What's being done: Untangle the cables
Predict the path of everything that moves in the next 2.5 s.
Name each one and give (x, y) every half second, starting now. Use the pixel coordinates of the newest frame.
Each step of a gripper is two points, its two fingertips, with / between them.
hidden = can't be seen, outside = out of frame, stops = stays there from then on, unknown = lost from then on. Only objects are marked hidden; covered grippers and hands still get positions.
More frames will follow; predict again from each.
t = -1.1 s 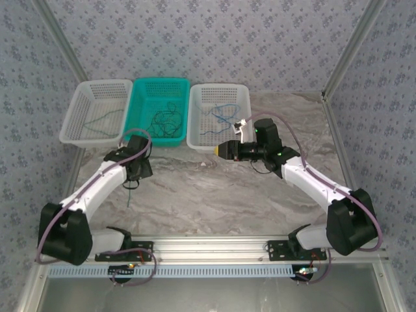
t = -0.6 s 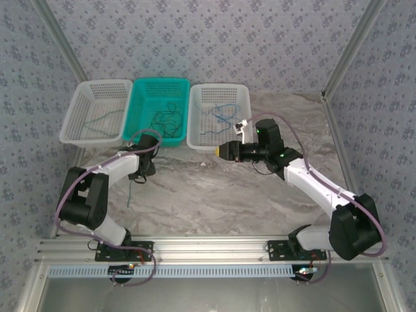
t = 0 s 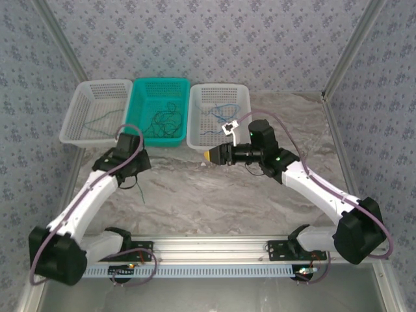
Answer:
thin green cable: (137, 179) (107, 127) hidden hidden hidden (115, 117)
robot's left gripper: (141, 161)/(141, 161) (105, 103)/(105, 103) (96, 88)/(102, 86) (111, 101)/(119, 96) (122, 156)/(140, 152) (113, 155)/(133, 151)
robot's right gripper: (205, 154)/(210, 153) (206, 151)/(212, 149) (213, 150)/(219, 147) (242, 134)/(252, 134) (287, 137)/(307, 144) (288, 150)/(307, 155)

